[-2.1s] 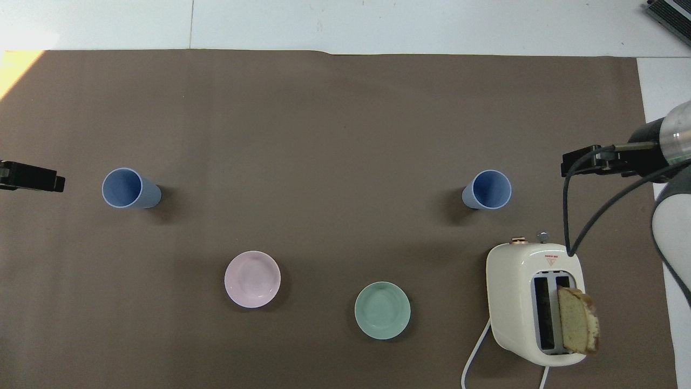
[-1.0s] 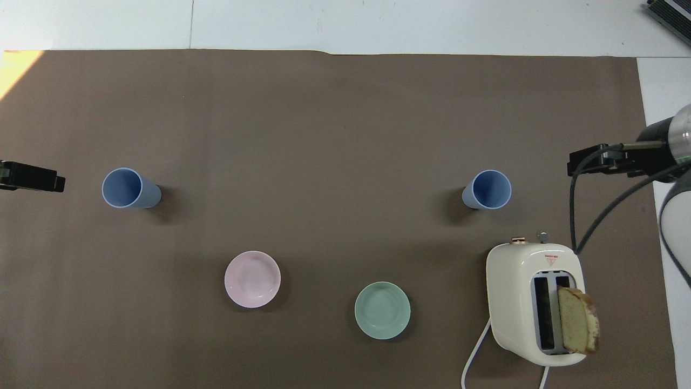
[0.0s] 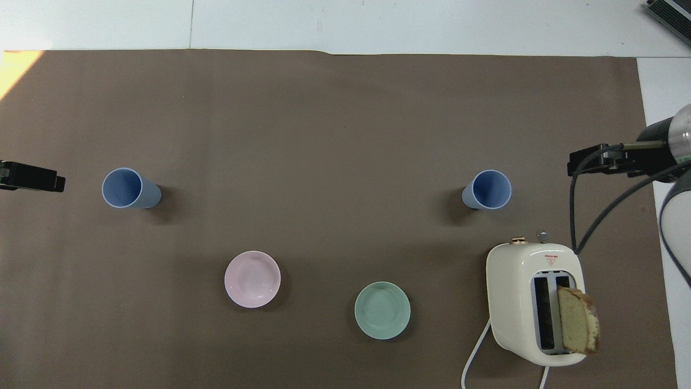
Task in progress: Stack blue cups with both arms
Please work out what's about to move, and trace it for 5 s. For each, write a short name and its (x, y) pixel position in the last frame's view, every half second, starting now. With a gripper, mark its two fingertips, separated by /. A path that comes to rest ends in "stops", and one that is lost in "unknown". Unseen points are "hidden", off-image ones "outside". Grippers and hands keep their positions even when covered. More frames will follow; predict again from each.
robot's left gripper: (56, 183)/outside (56, 183)/outside (55, 183)/outside (55, 183)/outside (55, 183)/outside (55, 183)/outside (65, 173)/(7, 166) (83, 175)/(33, 166) (93, 175)/(47, 166) (114, 179)/(72, 172) (124, 187)/(84, 181)

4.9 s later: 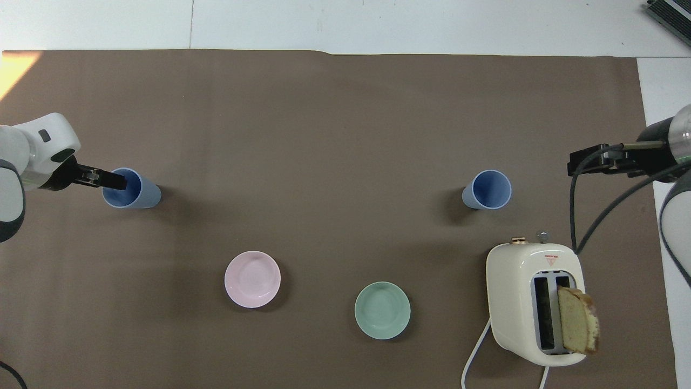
blue cup: (131, 190) (131, 190) (132, 190) (138, 187) (180, 176) (260, 185) (318, 199) stops
robot's left gripper: (124, 187)/(84, 181) (123, 189)/(84, 183) (111, 188)/(105, 187) (111, 182)/(109, 182) (158, 171)/(157, 171) (249, 179)/(247, 179) (302, 198)/(300, 198) (313, 200)/(293, 200) (303, 182)/(262, 184) (222, 180)/(174, 178) (143, 177)/(91, 173)
robot's right gripper: (628, 169)/(572, 169) (628, 169)/(572, 169) (628, 169)/(572, 169) (628, 169)/(572, 169) (628, 169)/(572, 169) (628, 169)/(572, 169) (628, 169)/(572, 169) (628, 169)/(572, 168) (628, 169)/(572, 168) (614, 175)/(560, 175) (571, 184)/(524, 185)

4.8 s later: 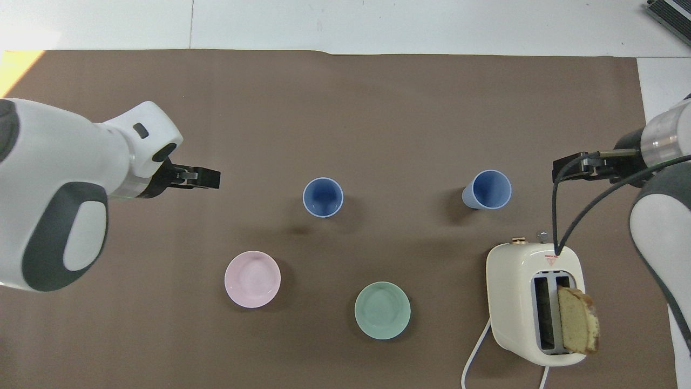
blue cup: (487, 191) (487, 191) (487, 191) (486, 191) (489, 182) (485, 163) (427, 158) (375, 157) (352, 160) (332, 174) (321, 182)
robot's left gripper: (166, 179)/(116, 174) (108, 173)/(54, 171) (84, 177)/(27, 175) (83, 176)/(25, 173) (80, 175)/(21, 173) (63, 175)/(3, 174) stops
robot's right gripper: (587, 181)/(538, 182) (546, 185)/(502, 188) (531, 186)/(491, 187) (512, 186)/(494, 186) (502, 181)/(500, 181) (504, 169)/(502, 169) (461, 152)/(459, 152) (391, 167)/(389, 167) (358, 173)/(355, 172) (342, 179)/(340, 179) (342, 190)/(340, 190)

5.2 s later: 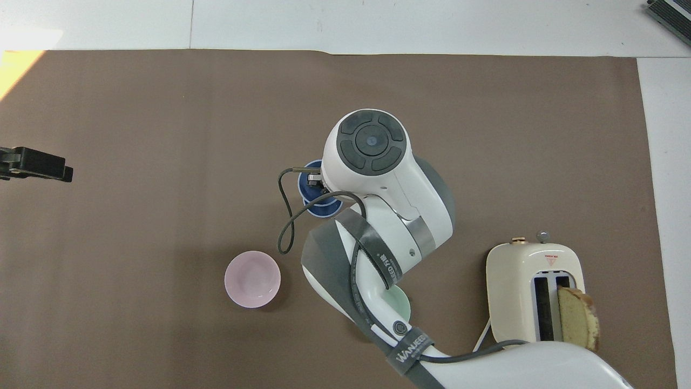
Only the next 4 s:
robot's right gripper: (339, 194)/(337, 194) (341, 198)/(339, 198) (351, 197)/(332, 195) (382, 184)/(337, 177) (504, 159)/(448, 155) (639, 159)/(573, 160) (649, 161)/(589, 163) (648, 165)/(590, 165) (647, 167)/(589, 167)

